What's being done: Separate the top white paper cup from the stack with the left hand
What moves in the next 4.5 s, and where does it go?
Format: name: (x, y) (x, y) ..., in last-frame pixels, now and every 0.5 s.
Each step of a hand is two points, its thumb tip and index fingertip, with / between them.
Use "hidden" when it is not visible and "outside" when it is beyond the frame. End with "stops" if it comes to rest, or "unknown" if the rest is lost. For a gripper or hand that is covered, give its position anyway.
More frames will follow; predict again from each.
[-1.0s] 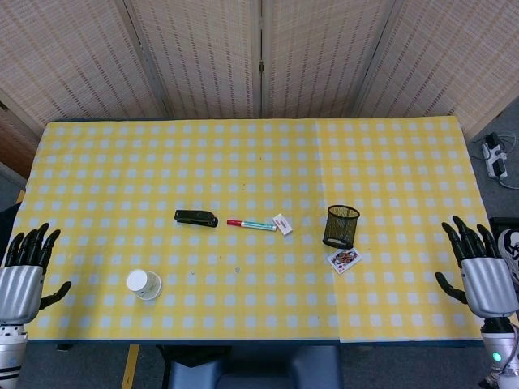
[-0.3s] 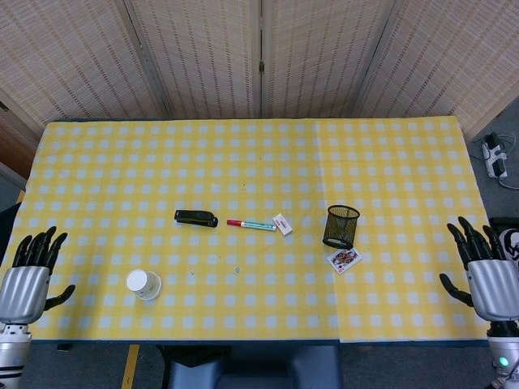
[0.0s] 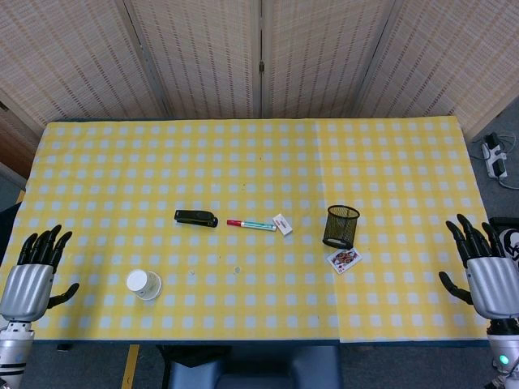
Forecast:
white paper cup: (144, 284) (144, 284) (144, 284) (144, 284) (144, 284) (142, 281) (131, 269) (114, 262) (112, 274) (114, 280)
left robot hand: (78, 284)/(71, 233) (105, 293)/(115, 247) (124, 301)/(139, 257) (131, 296)/(144, 263) (131, 293)/(144, 267) (130, 288)/(143, 265) (119, 279)/(130, 254) (102, 274)/(111, 247) (101, 284)/(109, 259) (105, 289)/(113, 264)

